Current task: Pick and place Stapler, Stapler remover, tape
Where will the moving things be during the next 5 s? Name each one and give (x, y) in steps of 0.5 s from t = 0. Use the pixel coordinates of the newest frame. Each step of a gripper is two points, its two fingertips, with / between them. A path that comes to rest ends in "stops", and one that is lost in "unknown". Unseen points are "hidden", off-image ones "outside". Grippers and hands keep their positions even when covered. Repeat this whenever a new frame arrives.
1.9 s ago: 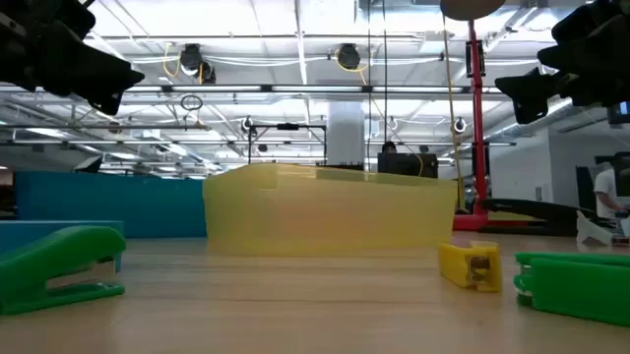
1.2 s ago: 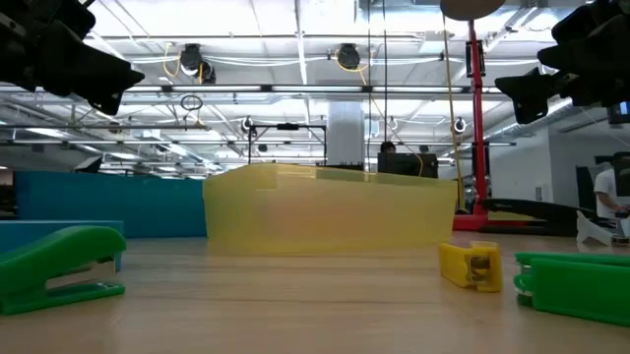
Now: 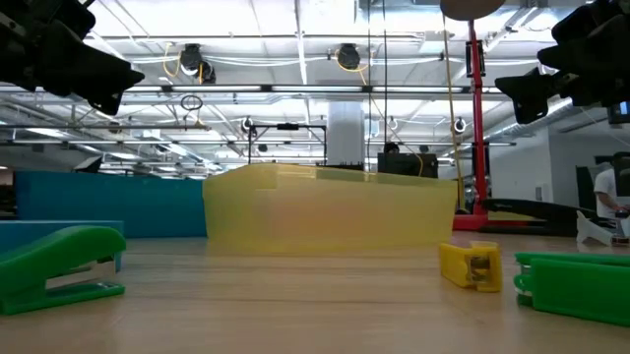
robot's left gripper: (146, 78)/(136, 70) (146, 78)/(136, 70) (150, 29)/(141, 15) (159, 31)/(154, 17) (160, 36)/(156, 23) (161, 38)/(157, 25) (161, 39)/(157, 26) (162, 43)/(159, 31) stops
robot's right gripper: (533, 60)/(498, 86) (530, 38)/(498, 78) outside outside/(497, 8) (464, 18)/(457, 49) (502, 118)/(518, 130) (480, 110)/(487, 120) (508, 141)/(524, 143) (538, 174)/(556, 171) (540, 191)/(552, 186) (580, 227)/(591, 219)

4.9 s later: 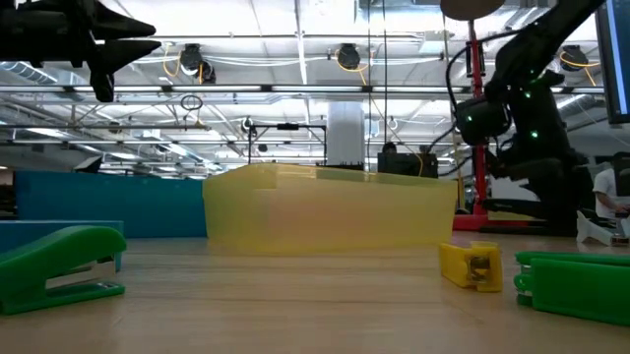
black stapler: (539, 217) (539, 217) (539, 217) (539, 217) (541, 217) (536, 206) (491, 155) (446, 103) (402, 63) (365, 68) (328, 74)
robot's right gripper: (572, 224)/(582, 216) (576, 229)/(589, 222) (551, 232)/(566, 225) (570, 230)/(586, 223) (572, 229)/(582, 224) (599, 220)/(608, 216) (583, 181)/(592, 189) (430, 61)/(430, 81) (394, 68)/(397, 84) (365, 84)/(370, 90) (356, 106)/(356, 99)

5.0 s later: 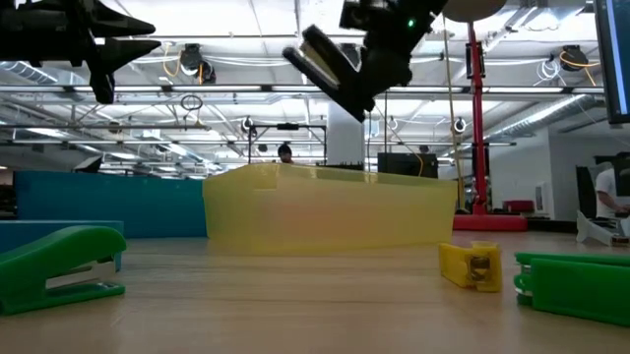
black stapler: (328, 74) (321, 121) (337, 148) (333, 155) (321, 157) hidden hidden hidden hidden hidden hidden
robot's right gripper: (356, 106)/(356, 99) (346, 139)/(340, 129) (363, 167)/(355, 158) (345, 149)/(337, 142) (345, 180)/(338, 175) (348, 193)/(340, 190) (350, 201)/(342, 198) (346, 200)/(337, 195) (349, 196)/(340, 190) (345, 126)/(342, 124) (392, 88)/(392, 88)

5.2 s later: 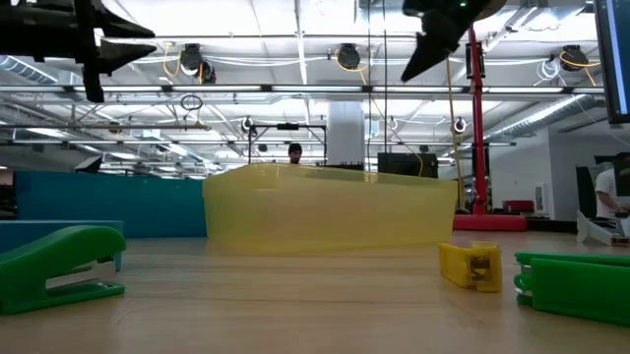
robot's left gripper: (157, 47)/(157, 34) (159, 35)/(160, 24) (170, 25)/(178, 21) (202, 61)/(209, 62) (179, 137)/(188, 136) (177, 168)/(187, 168) (158, 173)/(181, 175) (154, 178)/(184, 180) (155, 213)/(186, 211) (140, 230)/(172, 227) (145, 230)/(160, 229)
robot's right gripper: (405, 78)/(405, 78) (438, 51)/(438, 51) (457, 31)/(457, 31) stops

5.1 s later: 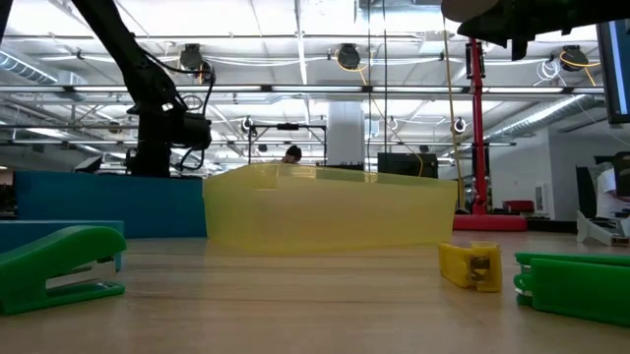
small pale green stapler: hidden (196, 130) (225, 100) (263, 107) (294, 140) (293, 155) hidden hidden hidden hidden hidden
robot's left gripper: (144, 230)/(159, 228) (169, 180)/(183, 176) (230, 107)/(239, 100) (258, 120)/(267, 116) (285, 154)/(294, 150) (284, 170)/(292, 167) (272, 199)/(280, 199) (263, 209)/(271, 208) (262, 214)/(272, 214) (258, 214)/(271, 215) (250, 180)/(268, 178)
robot's right gripper: (457, 32)/(457, 32) (456, 33)/(456, 33) (449, 43)/(449, 43) (450, 48)/(450, 48) (464, 54)/(464, 54) (459, 64)/(459, 64) stops

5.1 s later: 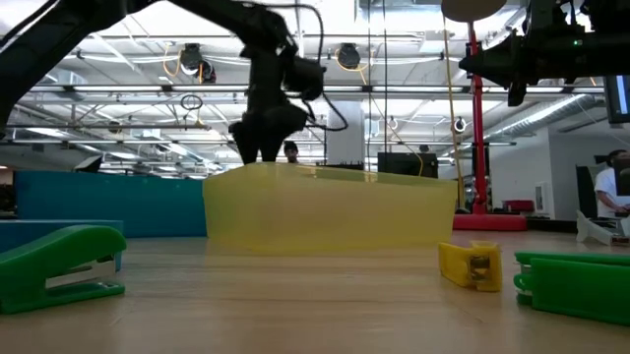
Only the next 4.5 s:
bright green stapler: (59, 269) (59, 269) (59, 269) (59, 269) (59, 269) (59, 269) (61, 270) (63, 270) (65, 271) (79, 273)
robot's left gripper: (248, 170)/(265, 168) (236, 133)/(247, 127) (210, 90)/(227, 66) (182, 45)/outside (125, 121)/(214, 44) (84, 194)/(203, 150) (45, 194)/(150, 174) (60, 256)/(162, 262) (57, 288)/(159, 305) (94, 307)/(117, 312)

